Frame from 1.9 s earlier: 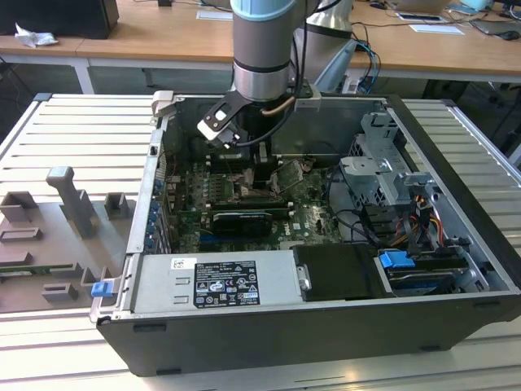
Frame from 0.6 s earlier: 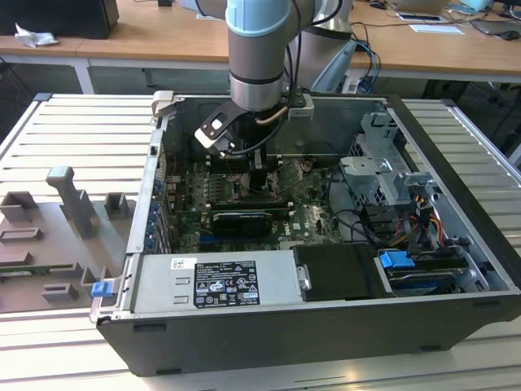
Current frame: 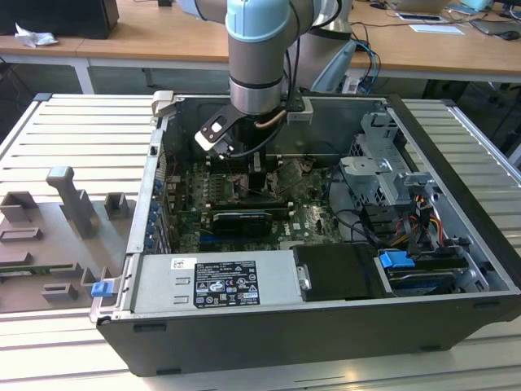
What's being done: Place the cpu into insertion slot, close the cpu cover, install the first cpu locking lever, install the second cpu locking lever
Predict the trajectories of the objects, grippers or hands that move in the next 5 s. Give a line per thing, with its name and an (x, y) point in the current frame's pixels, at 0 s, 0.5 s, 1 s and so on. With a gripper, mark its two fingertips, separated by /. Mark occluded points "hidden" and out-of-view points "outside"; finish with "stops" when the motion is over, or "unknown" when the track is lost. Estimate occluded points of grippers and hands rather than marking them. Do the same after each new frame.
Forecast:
gripper: (255, 197)/(254, 180) (255, 198)/(254, 181) (255, 198)/(253, 182) (255, 199)/(253, 181) (256, 199)/(254, 179) (256, 199)/(254, 179) (256, 197)/(254, 177) (256, 193)/(254, 177) (256, 189)/(255, 182) stops

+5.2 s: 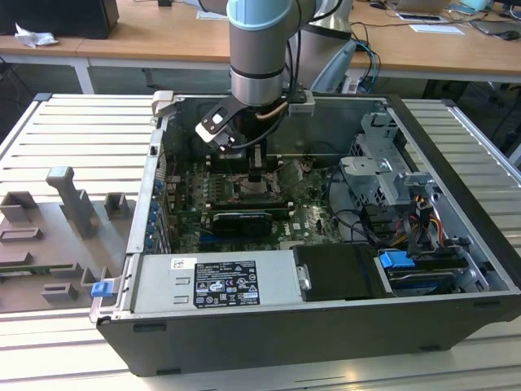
gripper: (255, 184)/(255, 184) (256, 182)/(256, 182) (263, 182)/(263, 182) (263, 177)/(263, 177) (268, 176)/(268, 176) (269, 171)/(269, 171) (272, 171)/(272, 170) (275, 170)/(275, 169) (276, 166)/(276, 166) (285, 166)/(285, 165) (294, 165)/(294, 165)

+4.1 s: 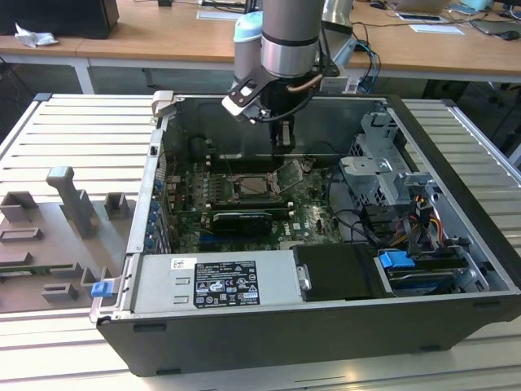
gripper: (279, 166)/(279, 166) (287, 166)/(287, 165) (295, 165)/(295, 165) (300, 165)/(299, 165) (304, 166)/(304, 165) (307, 166)/(307, 166) (311, 166)/(311, 166) (314, 167)/(314, 166) (317, 167)/(317, 167) (316, 170)/(316, 170) (310, 171)/(310, 171)

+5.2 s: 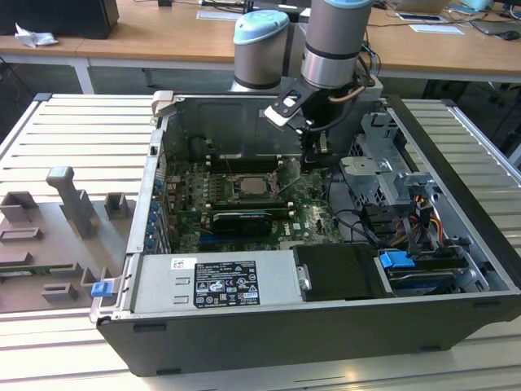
metal CPU socket cover: (286, 175) (283, 174) (280, 172) (278, 172) (274, 171) (270, 172) (266, 176) (262, 179) (258, 182) (254, 186) (254, 186)
gripper: (306, 171)/(306, 171) (301, 171)/(301, 171) (298, 171)/(298, 171) (294, 171)/(293, 171) (286, 171)/(286, 171) (279, 172)/(279, 171) (274, 173)/(274, 173) (268, 174)/(268, 174) (259, 174)/(259, 174) (255, 174)/(255, 174) (254, 174)/(254, 174)

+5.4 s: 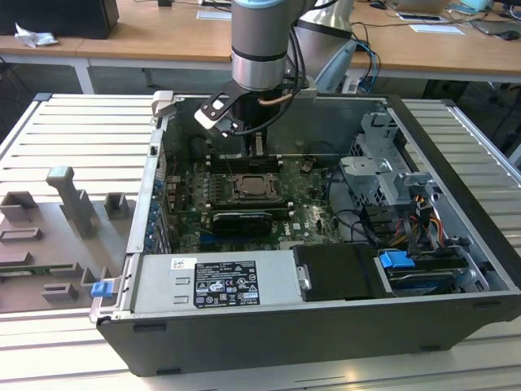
gripper: (253, 174)/(253, 174) (253, 174)/(253, 174) (254, 171)/(253, 171) (254, 159)/(254, 159) stops

